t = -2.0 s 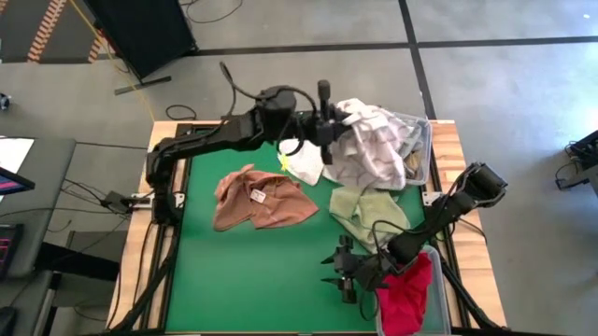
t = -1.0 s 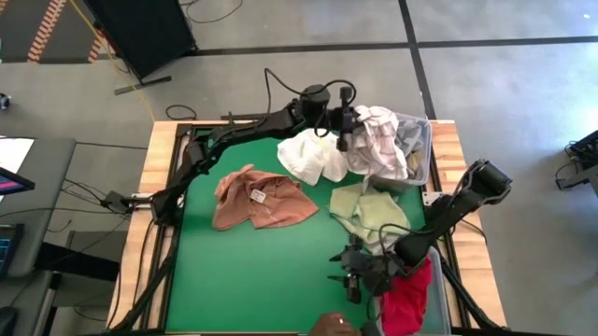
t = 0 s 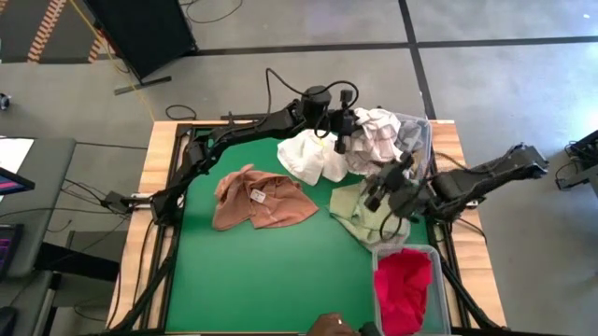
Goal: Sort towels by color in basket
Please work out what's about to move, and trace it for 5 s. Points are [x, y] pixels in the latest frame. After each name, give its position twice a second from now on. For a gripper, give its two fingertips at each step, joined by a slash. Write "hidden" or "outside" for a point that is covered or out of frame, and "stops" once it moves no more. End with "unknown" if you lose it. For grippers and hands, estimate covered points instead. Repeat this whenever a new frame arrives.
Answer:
white striped towel: [377, 144] [374, 145] [374, 147] [375, 148] [376, 150] [383, 145] [388, 145] [388, 152] stops
robot's left gripper: [370, 122]/[370, 124] [371, 124]/[371, 125] [372, 128]/[372, 129] [372, 134]/[372, 135] [371, 139]/[371, 140] [370, 128]/[368, 136] [348, 118]/[346, 134] [326, 142]/[321, 157] [313, 157]/[307, 171] [305, 162]/[300, 175] [302, 166]/[297, 180]
robot's right gripper: [360, 175]/[370, 162] [378, 155]/[390, 143] [379, 149]/[391, 137] [371, 146]/[381, 133] [364, 143]/[369, 135] [382, 132]/[383, 131] [408, 138]/[409, 138] [401, 154]/[402, 154] [397, 169]/[398, 168] [399, 169]/[401, 166] [401, 162]/[410, 155]

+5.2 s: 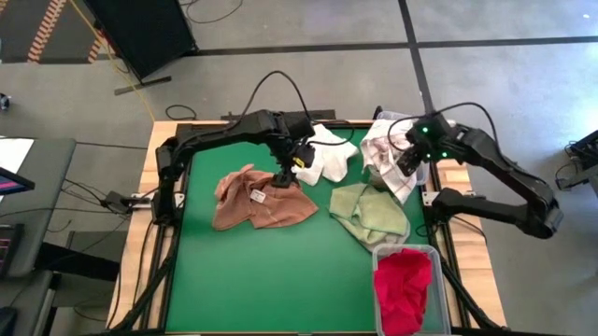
white striped towel: [389, 156] [389, 156] [390, 157] [395, 158] [401, 160] [405, 163] [407, 163] [405, 161] stops
robot's left gripper: [302, 169]/[297, 182] [307, 181]/[301, 193] [310, 204]/[303, 216] [307, 221]/[300, 233] [307, 222]/[299, 234] [307, 222]/[299, 234] [307, 222]/[299, 234] [307, 222]/[299, 234] [306, 222]/[299, 234] [303, 223]/[296, 234] [300, 221]/[293, 233]
robot's right gripper: [399, 158]/[408, 151] [373, 158]/[378, 147] [363, 147]/[369, 136] [364, 143]/[370, 133] [375, 135]/[375, 134] [388, 134]/[389, 133] [401, 145]/[402, 144] [397, 158]/[398, 157] [395, 162]/[397, 160] [390, 157]/[396, 151] [387, 144]/[395, 137]

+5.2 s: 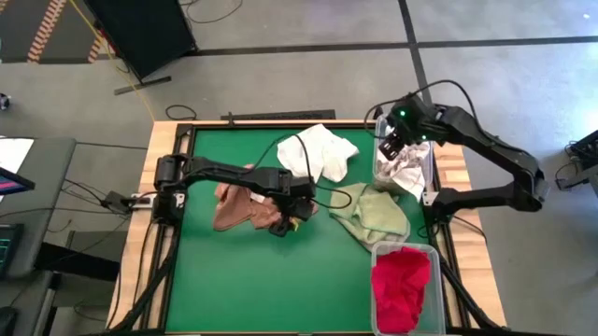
brown towel: [263, 200] [263, 200] [263, 200] [263, 200] [263, 200] [263, 201] [264, 201] [270, 204] [287, 208] [309, 184] [328, 168]
robot's left gripper: [301, 216]/[294, 228] [303, 189]/[298, 203] [283, 173]/[282, 187] [264, 184]/[264, 197] [253, 185]/[256, 197] [257, 190]/[259, 205] [256, 194]/[257, 200] [260, 201]/[260, 202] [281, 198]/[281, 199] [302, 175]/[302, 175] [318, 156]/[318, 157]
robot's right gripper: [385, 140]/[393, 133] [374, 162]/[380, 153] [367, 193]/[370, 181] [358, 211]/[360, 198] [355, 213]/[357, 200] [352, 212]/[353, 200] [348, 213]/[350, 200] [349, 217]/[350, 204] [353, 227]/[354, 213] [358, 227]/[361, 215] [357, 222]/[362, 209]

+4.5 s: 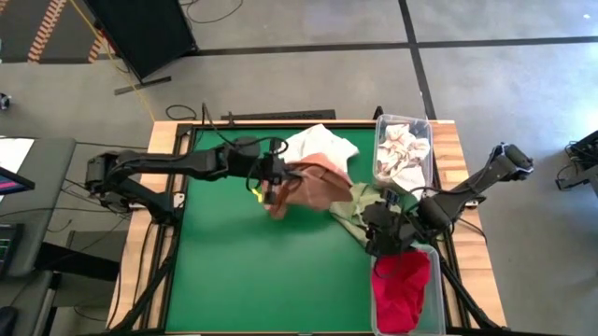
brown towel: [309, 184] [328, 168] [336, 181] [304, 191] [298, 197] [293, 203] [289, 207] [289, 210] [288, 213] [286, 214] [294, 205]
robot's left gripper: [302, 175]/[302, 175] [318, 156]/[318, 157] [334, 160]/[334, 161] [298, 170]/[298, 171] [279, 185]/[279, 185] [273, 195]/[273, 195] [273, 204]/[272, 204] [274, 211]/[274, 211] [283, 215]/[282, 216] [281, 216]/[281, 218] [282, 201]/[279, 209]
robot's right gripper: [358, 227]/[361, 215] [357, 222]/[362, 209] [357, 223]/[362, 211] [359, 227]/[363, 214] [340, 225]/[344, 211] [304, 228]/[309, 209] [292, 222]/[296, 200] [284, 218]/[288, 195] [285, 219]/[288, 198] [282, 214]/[283, 208] [294, 209]/[295, 203]

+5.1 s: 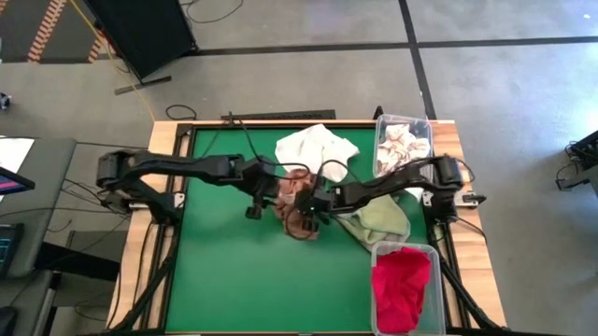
white striped towel: [404, 157] [404, 157] [404, 157] [403, 159] [401, 161] [399, 164] [397, 166] stops
brown towel: [296, 203] [335, 173] [380, 144] [400, 138] [401, 146] [399, 148] stops
robot's left gripper: [279, 196]/[277, 205] [269, 187]/[267, 198] [273, 197]/[271, 207] [280, 204]/[278, 214] [282, 207]/[279, 216] [282, 208]/[279, 218] [282, 209]/[279, 218] [282, 208]/[279, 218] [282, 208]/[279, 218] [282, 208]/[279, 218] [287, 205]/[284, 215]
robot's right gripper: [298, 206]/[300, 200] [327, 183]/[330, 177] [378, 152]/[382, 146] [417, 133]/[422, 129] [397, 155]/[401, 150] [393, 167]/[397, 162] [391, 170]/[397, 164] [386, 171]/[394, 164] [389, 159]/[398, 152] [391, 154]/[399, 146] [383, 147]/[390, 138]

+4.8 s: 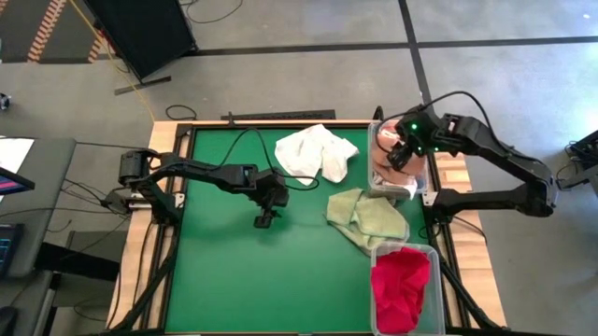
plain white towel: [316, 153] [316, 153] [316, 153] [315, 153] [313, 154] [312, 158] [313, 167] [331, 159] [374, 148] [391, 152] [389, 156]
robot's left gripper: [284, 208]/[282, 217] [291, 198]/[289, 208] [291, 201]/[289, 211] [291, 212]/[288, 222] [291, 220]/[287, 230] stops
robot's right gripper: [390, 149]/[399, 140] [363, 153]/[368, 144] [337, 180]/[340, 167] [318, 163]/[324, 151] [315, 148]/[326, 137] [310, 161]/[321, 149] [315, 162]/[316, 161] [324, 153]/[325, 152] [385, 135]/[386, 134] [407, 135]/[408, 134] [402, 157]/[402, 156]

